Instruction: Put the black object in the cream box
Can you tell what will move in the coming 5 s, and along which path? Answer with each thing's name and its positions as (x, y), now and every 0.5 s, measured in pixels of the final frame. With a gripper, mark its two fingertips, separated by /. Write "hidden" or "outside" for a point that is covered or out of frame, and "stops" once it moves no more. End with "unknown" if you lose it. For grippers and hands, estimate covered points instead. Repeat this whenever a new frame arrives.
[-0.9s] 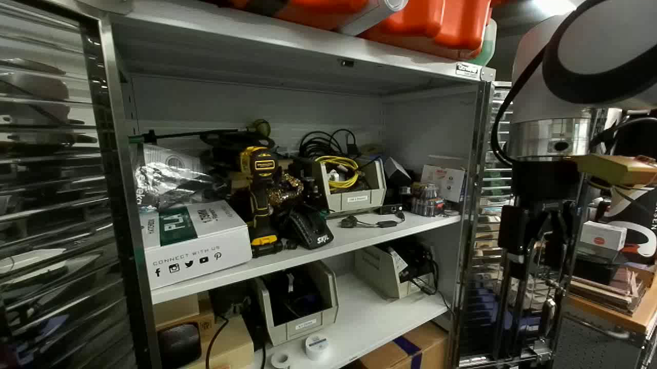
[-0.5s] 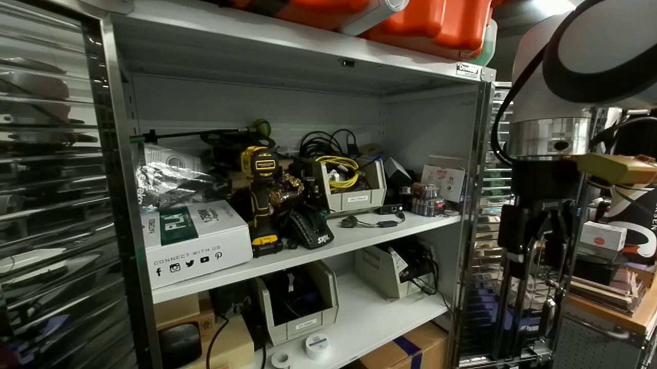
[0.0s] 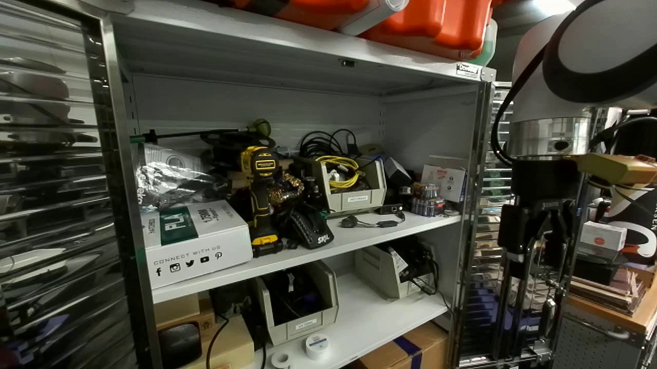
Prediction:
gripper: (551, 266)/(519, 277) (551, 267)/(519, 278) (510, 253)/(480, 265) (448, 238)/(420, 248) (428, 233)/(396, 237) (423, 225)/(389, 225) (407, 225)/(375, 221) (403, 222)/(373, 217) (402, 227)/(373, 222) (396, 225)/(378, 223) (393, 225)/(382, 224)

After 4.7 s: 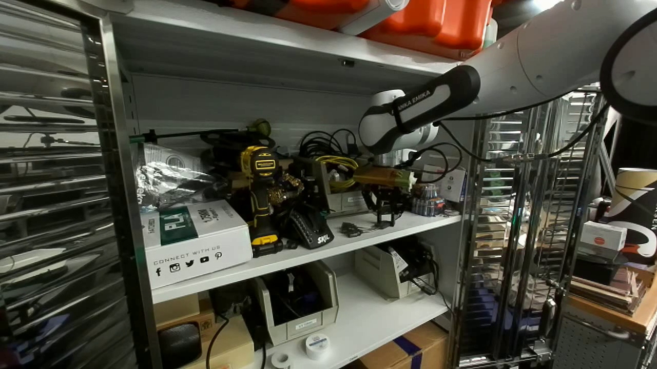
black cable adapter: (366, 228) (371, 226) (371, 219) (366, 204) (358, 189) (353, 183) (349, 180) stops
gripper: (393, 225)/(381, 224) (396, 225)/(384, 224) (405, 210)/(393, 207) (397, 193)/(387, 188) (395, 169)/(384, 163) (392, 159)/(381, 153) (377, 147)/(366, 142) (364, 154)/(353, 151) (363, 151)/(346, 149) (365, 151)/(337, 147) (373, 168)/(344, 164)

